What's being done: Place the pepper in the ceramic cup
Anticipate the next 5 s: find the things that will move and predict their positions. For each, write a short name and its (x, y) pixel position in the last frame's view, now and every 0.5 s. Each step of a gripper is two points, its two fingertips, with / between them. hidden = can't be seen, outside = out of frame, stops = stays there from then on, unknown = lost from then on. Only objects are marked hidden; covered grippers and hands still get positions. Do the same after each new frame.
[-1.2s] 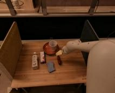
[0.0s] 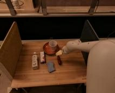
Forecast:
dark red pepper: (59, 60) (59, 60) (59, 60) (59, 60) (59, 60) (59, 61) (58, 61) (60, 54) hidden hidden (59, 32)
robot's right gripper: (57, 55)/(66, 52) (57, 55)/(66, 52) (57, 55)/(66, 52) (56, 60)/(65, 56) (55, 62)/(65, 59) (55, 61)/(60, 60) (56, 61)/(59, 61) (56, 57)/(59, 56) (60, 47)/(63, 46) (59, 35)/(62, 34) (59, 34)/(61, 33)

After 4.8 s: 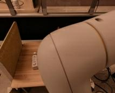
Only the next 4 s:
dark red pepper: (59, 33) (59, 33) (57, 34) (54, 34) (54, 34) (53, 35) (52, 37) stops
robot's right gripper: (59, 34)/(61, 33) (59, 34)/(62, 33) (56, 36)/(58, 35) (53, 36)/(55, 35) (53, 36)/(55, 35) (52, 36)/(53, 35) (51, 38)/(52, 37) (50, 39)/(53, 37) (49, 40)/(55, 36)

